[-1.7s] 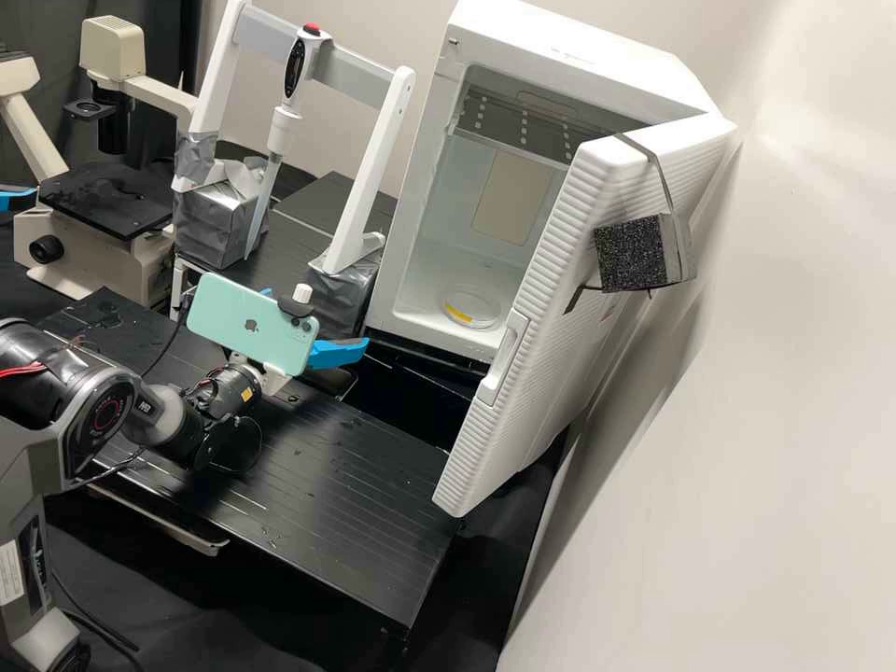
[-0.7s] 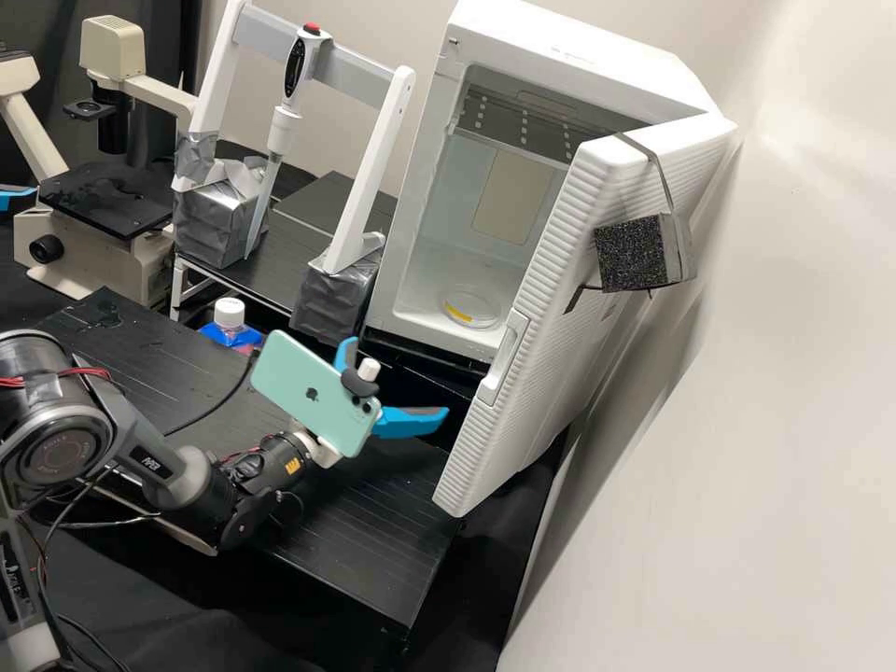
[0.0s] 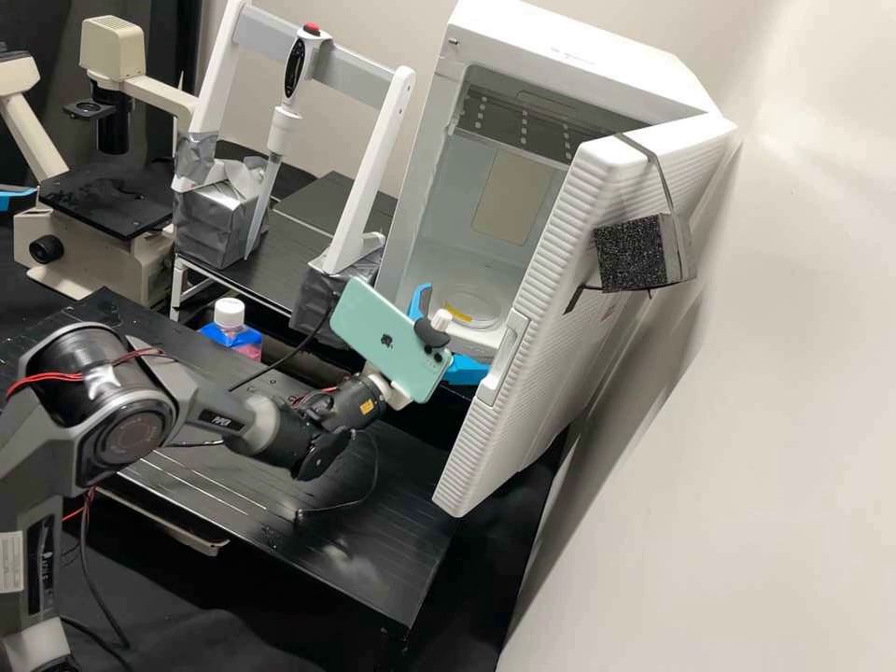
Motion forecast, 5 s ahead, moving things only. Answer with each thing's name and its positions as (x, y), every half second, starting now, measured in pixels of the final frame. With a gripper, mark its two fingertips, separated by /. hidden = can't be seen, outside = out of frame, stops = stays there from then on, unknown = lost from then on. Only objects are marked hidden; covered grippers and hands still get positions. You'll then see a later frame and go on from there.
robot's right gripper: (516, 363)/(431, 288) (523, 331)/(438, 266) (507, 320)/(421, 259) (500, 334)/(416, 278) (510, 336)/(427, 281) (498, 320)/(451, 288) (489, 318)/(441, 288) (491, 318)/(442, 288) (504, 319)/(455, 286) (534, 309)/(486, 268) (518, 324)/(469, 286)

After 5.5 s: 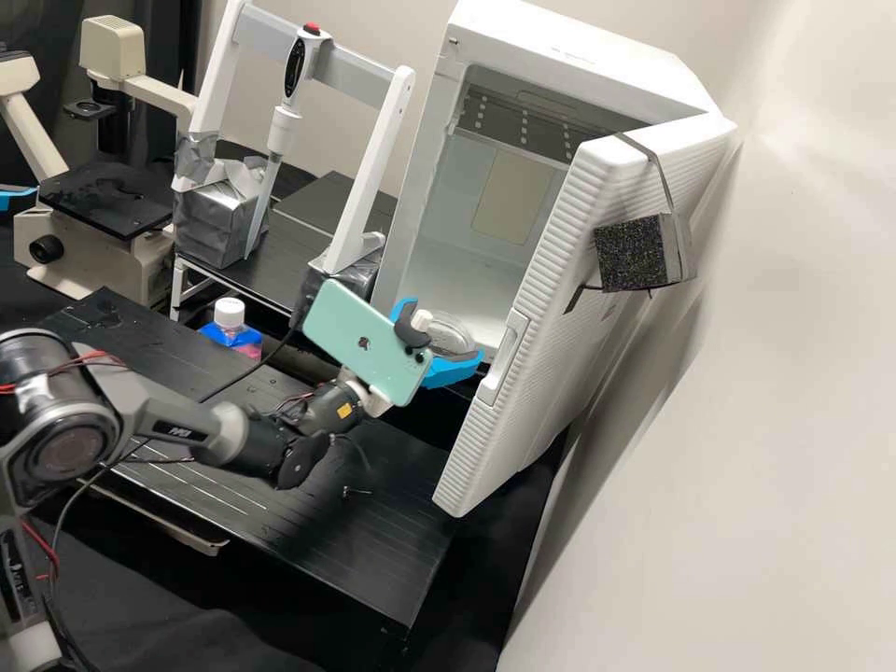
clear petri dish with yellow label: (444, 336) (312, 324) (191, 277) hidden hidden hidden hidden hidden hidden hidden hidden
robot's right gripper: (477, 352)/(425, 310) (350, 338)/(285, 307) (226, 280)/(148, 268) (198, 226)/(119, 219) (170, 201)/(91, 200) (142, 161)/(65, 160) (143, 161)/(72, 160) (141, 159)/(73, 158) (145, 169)/(78, 169) (151, 178)/(86, 178) (147, 176)/(82, 176)

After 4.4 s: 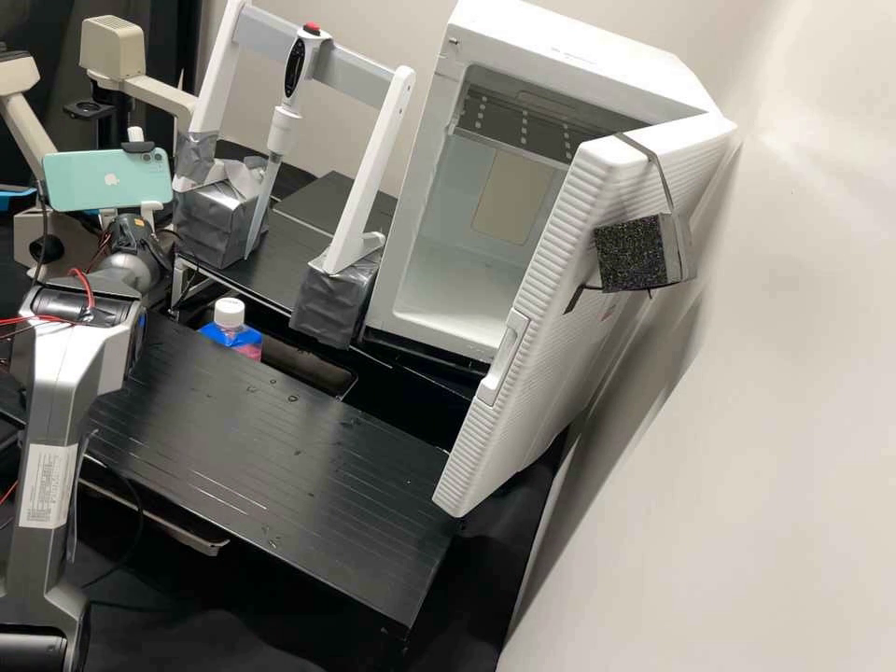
robot's right gripper: (152, 181)/(88, 181) (145, 176)/(80, 177) (150, 163)/(86, 163) (158, 164)/(94, 163) (149, 167)/(85, 166) (153, 169)/(90, 169) (150, 169)/(87, 169) (187, 177)/(79, 175) (193, 182)/(86, 179) (169, 181)/(105, 178) (187, 181)/(90, 176)

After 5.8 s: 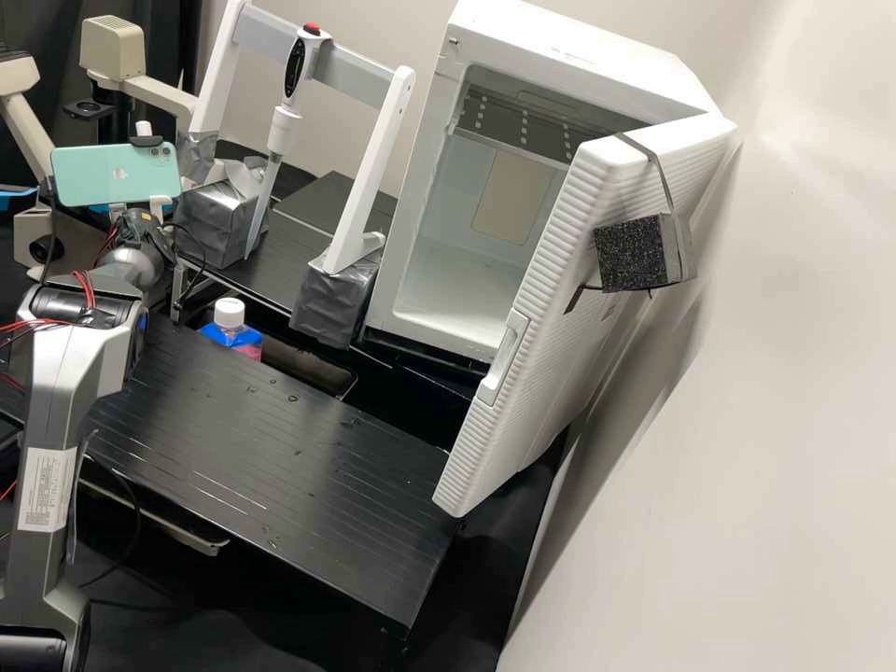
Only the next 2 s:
robot's right gripper: (191, 183)/(81, 183) (191, 186)/(81, 177) (188, 195)/(78, 189) (192, 195)/(72, 199) (162, 152)/(23, 167)

